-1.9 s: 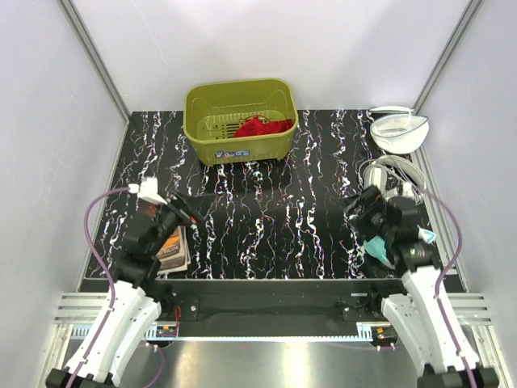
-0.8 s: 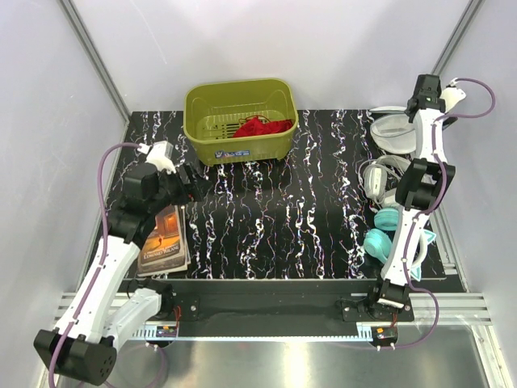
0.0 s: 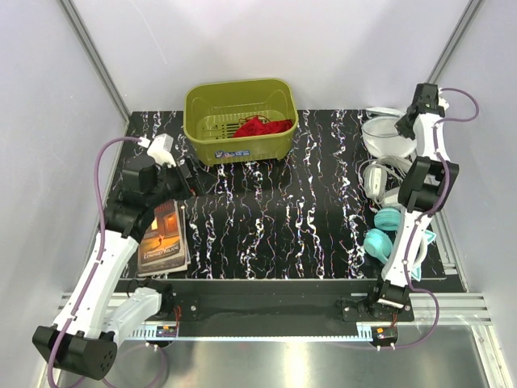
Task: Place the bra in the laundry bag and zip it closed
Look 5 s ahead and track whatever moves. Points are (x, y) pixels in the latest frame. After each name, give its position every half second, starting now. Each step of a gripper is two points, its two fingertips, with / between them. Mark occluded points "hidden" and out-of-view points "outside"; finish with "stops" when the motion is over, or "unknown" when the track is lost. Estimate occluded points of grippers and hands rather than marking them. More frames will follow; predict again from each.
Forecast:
white mesh laundry bag: (389, 134) (338, 171) (315, 214) (301, 229) (297, 222) (262, 230) (252, 230) stops
robot's left gripper: (194, 182)/(216, 178) (204, 181)/(224, 174) (243, 198)/(266, 197) (266, 223)/(286, 230) (277, 218)/(277, 218) (245, 222)/(245, 222) (214, 216)/(240, 214) (173, 136)/(194, 125) (186, 132)/(195, 127) (193, 131)/(195, 131) (193, 129)/(195, 129)
robot's right gripper: (401, 134)/(401, 134) (343, 155)/(343, 155) (303, 205)/(303, 205) (297, 205)/(297, 205) (295, 207)/(295, 207) (299, 215)/(299, 215) (293, 197)/(317, 202) (283, 159)/(306, 162) (294, 160)/(317, 166) (297, 137)/(321, 143) (269, 119)/(290, 120)

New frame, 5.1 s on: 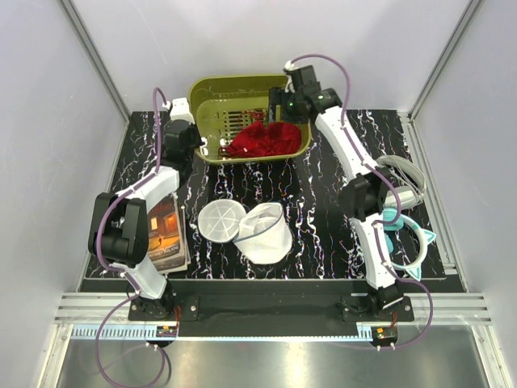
red bra: (263, 140) (262, 144) (257, 137) (258, 84) (284, 123) (314, 196) (322, 229) (318, 233) (320, 235) (320, 235) (322, 229)
robot's left gripper: (193, 129)/(195, 128) (193, 133)/(195, 133) (193, 132)/(195, 132) (191, 129)/(193, 128) (188, 114)/(198, 113) (174, 112)/(201, 108) (227, 155)/(251, 157) (284, 184)/(296, 189) (310, 210)/(316, 212) (314, 228)/(317, 230) (300, 217)/(315, 230)
robot's right gripper: (267, 121)/(288, 121) (253, 136)/(269, 131) (253, 135)/(253, 135) (266, 64)/(266, 64) (299, 97)/(299, 97) (330, 183)/(330, 183) (328, 219)/(328, 219) (320, 206)/(344, 215) (330, 249)/(350, 262) (328, 252)/(338, 260) (334, 249)/(334, 249)

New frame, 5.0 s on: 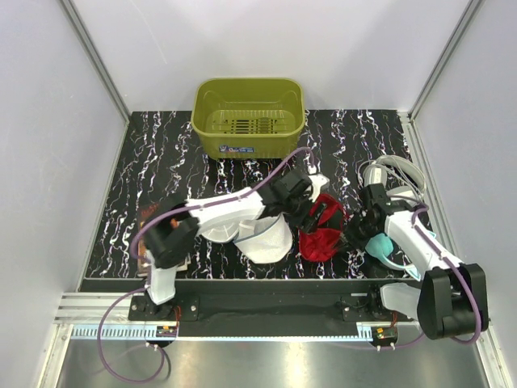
red bra: (322, 229) (322, 230) (325, 236) (329, 246) (326, 243) (326, 239) (324, 237) (324, 233) (329, 228) stops
robot's left gripper: (301, 218)/(316, 230) (306, 248)/(309, 272) (320, 265)/(320, 266) (321, 268)/(321, 268) (316, 259)/(316, 259) (323, 243)/(323, 243) (315, 234)/(315, 235) (315, 229)/(316, 230) (320, 219)/(322, 221) (319, 212)/(325, 214) (307, 195)/(312, 197)
robot's right gripper: (334, 249)/(334, 249) (332, 257)/(332, 257) (334, 251)/(345, 262) (342, 215)/(361, 227) (335, 226)/(351, 236) (339, 236)/(339, 236) (335, 232)/(344, 238) (334, 223)/(357, 238) (338, 221)/(362, 235) (347, 210)/(373, 223) (337, 212)/(361, 225)

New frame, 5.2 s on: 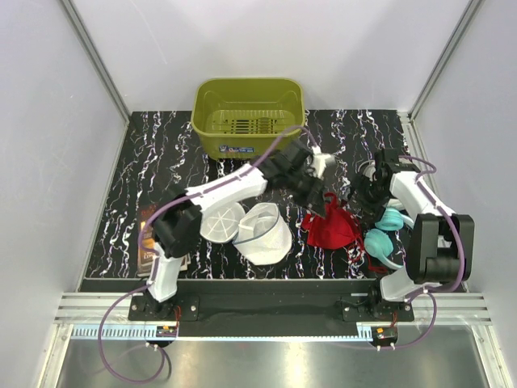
red bra: (332, 227) (333, 226) (331, 226) (332, 226) (334, 227) (335, 231) (335, 232) (333, 230) (326, 220) (317, 200) (303, 191)
robot's left gripper: (322, 214)/(325, 215) (322, 235)/(325, 235) (305, 224)/(312, 226) (307, 211)/(315, 215) (318, 207)/(326, 210) (323, 235)/(329, 237) (321, 220)/(329, 222) (299, 201)/(310, 203) (284, 200)/(300, 200) (278, 206)/(295, 199) (286, 197)/(301, 188)
robot's right gripper: (341, 208)/(360, 221) (346, 218)/(352, 223) (330, 230)/(335, 237) (334, 226)/(355, 244) (345, 211)/(368, 228) (340, 225)/(360, 243) (336, 222)/(355, 240) (336, 224)/(350, 237) (337, 223)/(337, 223) (328, 195)/(328, 195) (311, 186)/(311, 186)

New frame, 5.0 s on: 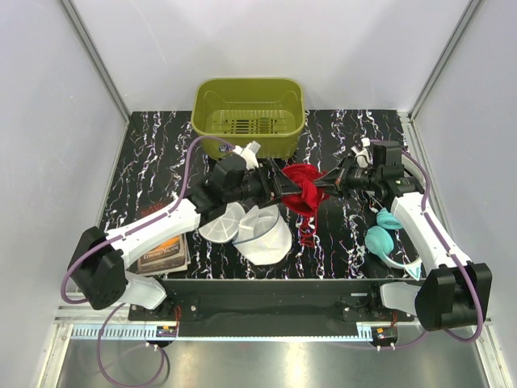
red bra: (304, 191) (299, 190) (299, 190) (293, 196) (284, 206) (275, 219) (275, 230) (279, 242) (283, 246) (284, 240) (288, 208)
robot's left gripper: (286, 198)/(301, 189) (272, 200)/(286, 188) (281, 196)/(295, 183) (288, 190)/(289, 189) (274, 201)/(274, 201) (269, 211)/(269, 211) (273, 220)/(273, 221) (277, 235)/(277, 235) (282, 236)/(282, 237) (274, 219)/(278, 227) (238, 199)/(249, 208)
robot's right gripper: (311, 186)/(311, 186) (310, 185)/(310, 185) (308, 185)/(308, 185) (304, 187)/(305, 188) (303, 196)/(316, 210) (297, 232)/(308, 240) (295, 235)/(303, 243) (288, 240)/(295, 242) (287, 251)/(292, 246) (287, 247)/(287, 247) (295, 213)/(295, 213)

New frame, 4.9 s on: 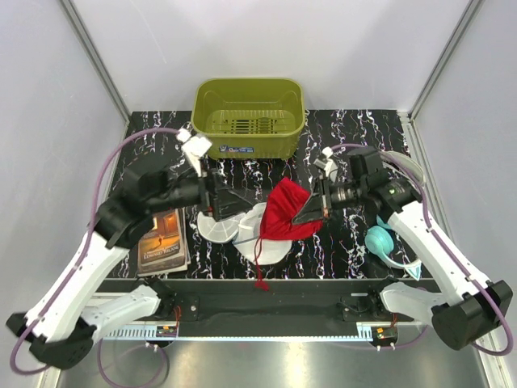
red bra: (288, 214) (288, 177) (287, 166) (287, 164) (288, 165) (286, 186) (279, 211) (273, 218) (268, 224) stops
robot's left gripper: (240, 194)/(253, 204) (240, 215)/(252, 227) (236, 210)/(250, 231) (251, 207)/(261, 221) (248, 217)/(248, 217) (271, 212)/(271, 213) (286, 202)/(286, 203) (277, 203)/(281, 203) (272, 198)/(275, 198) (259, 205)/(276, 207) (235, 201)/(258, 203)
robot's right gripper: (294, 222)/(294, 222) (293, 187)/(293, 187) (293, 177)/(293, 177) (292, 174)/(292, 174) (294, 174)/(294, 174) (295, 194)/(295, 194) (284, 219)/(284, 219) (277, 220)/(277, 220) (272, 232)/(272, 232) stops

